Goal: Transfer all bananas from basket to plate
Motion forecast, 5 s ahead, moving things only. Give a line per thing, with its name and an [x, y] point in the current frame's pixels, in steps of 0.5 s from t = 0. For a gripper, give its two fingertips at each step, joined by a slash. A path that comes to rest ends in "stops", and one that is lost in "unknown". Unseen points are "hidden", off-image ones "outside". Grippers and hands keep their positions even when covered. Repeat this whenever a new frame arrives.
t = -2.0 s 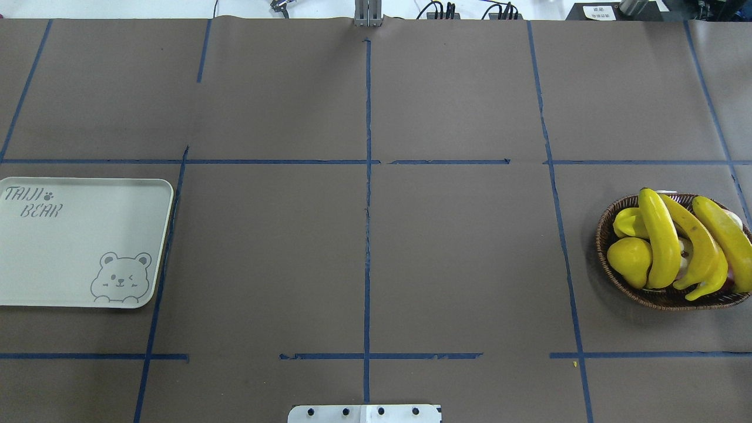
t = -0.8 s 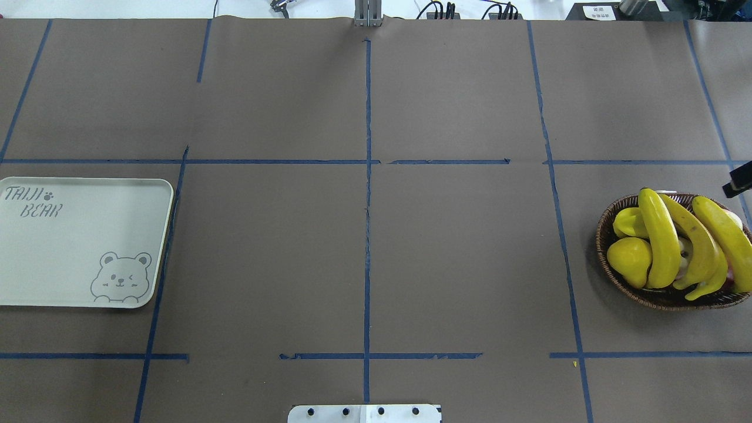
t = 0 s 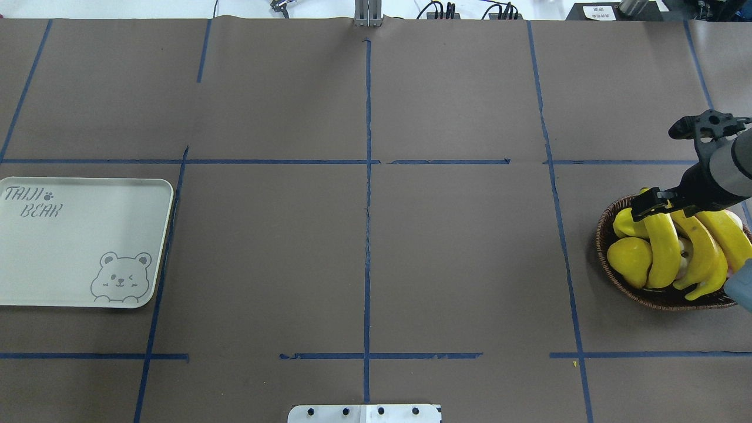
bright yellow banana: [662, 239] [662, 239] [658, 240] [664, 233] [606, 210] [537, 203] [467, 200] [429, 202] [409, 207] [382, 216] [368, 225]
robot's left gripper: outside outside outside outside outside outside [57, 159]/[85, 174] [218, 195]/[244, 211] [299, 227]/[321, 252] [335, 243]/[359, 271] [341, 246]/[365, 274]
robot's right gripper: [629, 224]/[676, 219] [629, 232]/[671, 227] [637, 231]/[659, 228] [645, 217]/[667, 216] [604, 194]/[626, 197] [514, 181]/[534, 187] [455, 182]/[475, 190] [417, 185]/[437, 193] [390, 190]/[410, 199] [375, 200]/[396, 209] [358, 210]/[379, 219]

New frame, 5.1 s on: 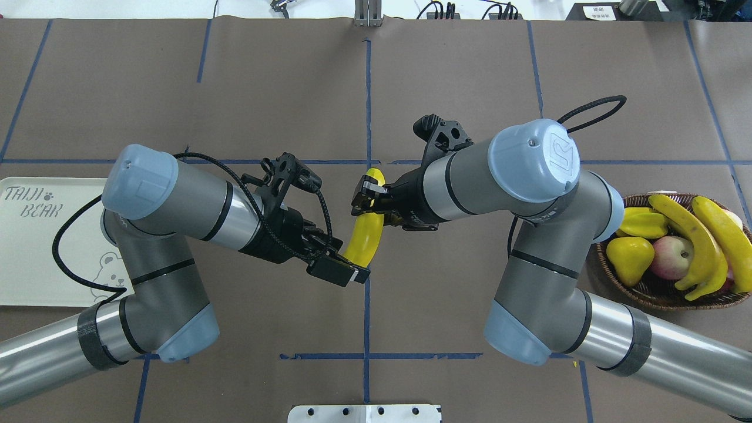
bright yellow banana: [365, 227] [363, 229] [361, 231] [359, 232] [335, 224] [256, 198] [155, 186] [66, 189] [44, 195] [42, 198] [5, 206]
robot's left gripper: [341, 247]/[366, 275] [343, 253]/[368, 278] [353, 260]/[367, 275] [355, 262]/[367, 273] [344, 258]/[356, 267] [262, 223]/[275, 227] [149, 199]/[164, 199] [70, 211]/[85, 211] [49, 219]/[65, 220] [37, 220]/[55, 223] outside/[14, 238]
robot's right gripper: [355, 211]/[376, 220] [350, 211]/[371, 221] [349, 211]/[370, 221] [348, 204]/[374, 218] [344, 190]/[387, 214] [369, 182]/[411, 206] [385, 182]/[426, 206] [390, 184]/[431, 207] [396, 186]/[436, 209] stops

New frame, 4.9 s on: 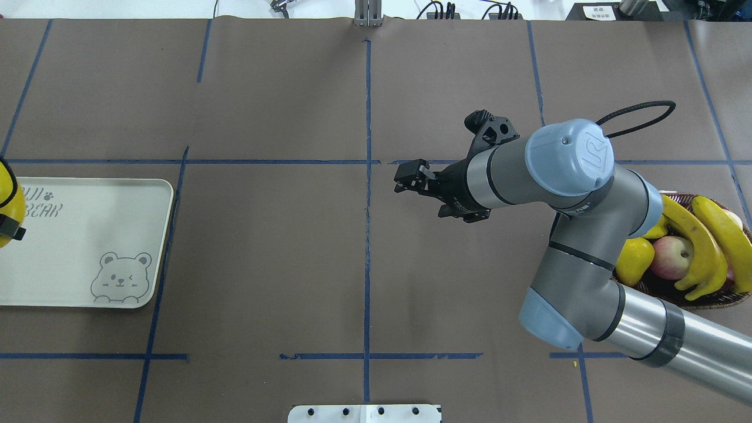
bright yellow banana: [6, 204] [1, 215] [7, 220] [20, 227] stops
robot's left gripper: [1, 229]/[22, 233] outside outside/[17, 241] [4, 246]/[29, 249] outside/[35, 243] [14, 217]/[53, 223] [25, 208]/[65, 214] [29, 207]/[69, 214] stops
robot's right gripper: [398, 188]/[438, 211] [397, 190]/[437, 212] [397, 190]/[437, 212] [397, 190]/[437, 212] [404, 185]/[444, 208] [458, 200]/[506, 216] [561, 230]/[613, 233] [636, 242]/[691, 237] [672, 252]/[721, 250] [681, 255]/[725, 259] [687, 259]/[732, 264]

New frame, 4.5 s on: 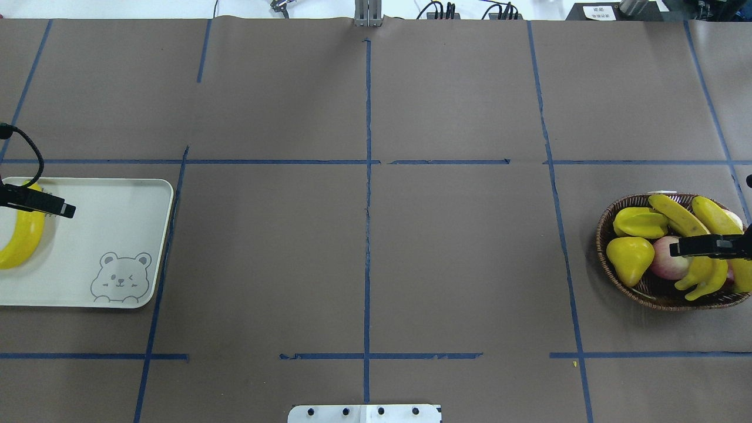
darker yellow banana: [692, 239] [692, 238] [692, 237] [687, 229] [678, 227] [667, 218] [627, 194] [563, 180] [493, 180] [423, 180] [406, 188]
robot's left gripper: [32, 205]/[72, 212] [34, 204]/[73, 211] [34, 204]/[74, 211] [34, 204]/[73, 211] [34, 204]/[73, 211] [36, 204]/[75, 211] [73, 194]/[112, 195] [146, 180]/[184, 165] [221, 177]/[259, 146] [275, 180]/[309, 141] [318, 193]/[351, 153]
robot's right gripper: [681, 255]/[726, 260] [687, 259]/[732, 264] [675, 253]/[718, 258] [670, 250]/[707, 254] [675, 250]/[695, 252] [670, 242]/[690, 244] [626, 213]/[644, 217] [551, 194]/[569, 201] [470, 191]/[489, 199] [419, 203]/[438, 212] [391, 213]/[411, 221]

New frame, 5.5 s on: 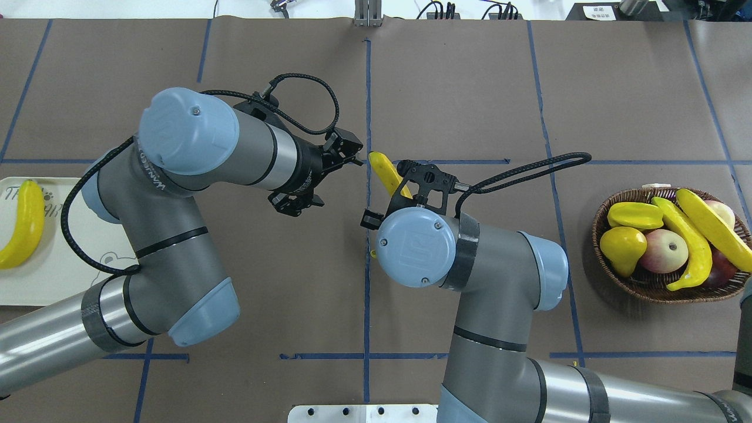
darker yellow banana: [390, 197] [383, 207] [377, 215] [376, 218] [376, 219] [376, 220] [376, 221] [375, 222] [369, 224] [339, 220] [216, 222]
robot's left gripper: [324, 199]/[360, 164] [339, 194]/[375, 160] [346, 202]/[382, 169] [355, 217]/[389, 187] [359, 212]/[385, 189] [359, 210]/[385, 187] [359, 208]/[382, 188] [366, 202]/[378, 190] [358, 198]/[372, 187] [291, 181]/[303, 170] [201, 192]/[215, 183]
robot's right gripper: [392, 232]/[413, 238] [385, 241]/[407, 245] [379, 242]/[402, 246] [379, 242]/[401, 247] [382, 244]/[404, 249] [378, 246]/[400, 251] [379, 248]/[401, 253] [376, 250]/[402, 255] [358, 237]/[411, 248] [382, 218]/[435, 231] [402, 211]/[454, 222]

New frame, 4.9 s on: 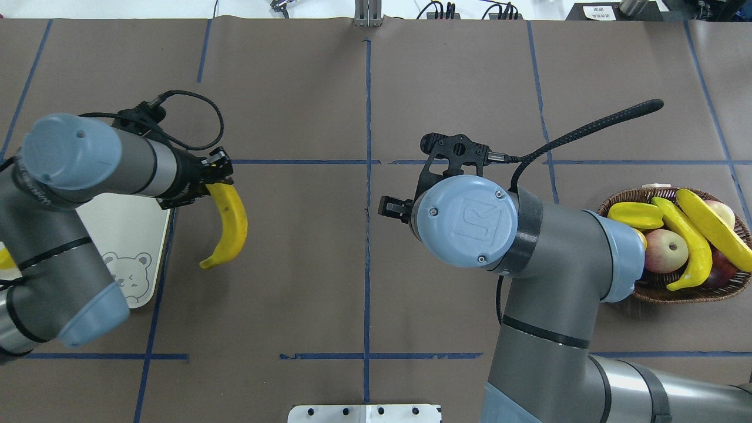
darker yellow banana: [229, 222] [124, 221] [71, 218] [52, 222] stops
robot's left gripper: [215, 190]/[229, 180] [113, 191]/[129, 184] [69, 186]/[84, 180] [47, 195]/[62, 189] [29, 198]/[67, 182] [54, 168]/[91, 150] [95, 170]/[132, 157] [104, 176]/[142, 163] [109, 180]/[146, 168] stops
robot's right gripper: [400, 211]/[452, 223] [413, 214]/[464, 225] [415, 216]/[466, 226] [414, 218]/[465, 228] [413, 218]/[464, 229] [428, 222]/[480, 231] [505, 234]/[560, 235] [582, 233]/[640, 225] [650, 232]/[705, 208] [682, 237]/[731, 205] [702, 246]/[746, 216]

